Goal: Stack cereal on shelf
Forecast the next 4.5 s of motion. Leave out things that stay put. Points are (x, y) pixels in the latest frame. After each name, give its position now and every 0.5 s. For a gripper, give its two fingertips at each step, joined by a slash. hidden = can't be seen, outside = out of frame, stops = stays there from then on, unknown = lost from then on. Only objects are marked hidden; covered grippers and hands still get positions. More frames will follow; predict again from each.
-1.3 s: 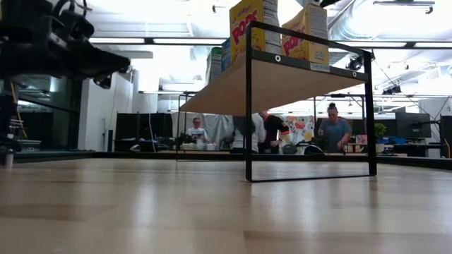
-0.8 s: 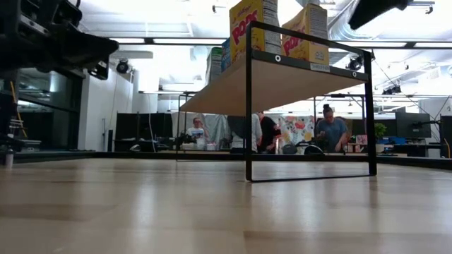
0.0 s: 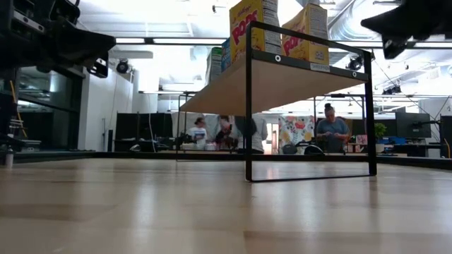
robot's left gripper: (115, 40)/(115, 40) (115, 41)/(115, 41) (113, 38)/(113, 38) (100, 37)/(100, 37) (100, 42)/(100, 41) stops
robot's right gripper: (362, 21)/(361, 21) (359, 49)/(359, 49) (348, 79)/(348, 79) (350, 72)/(350, 72) (353, 54)/(353, 54) (352, 58)/(352, 58) stops

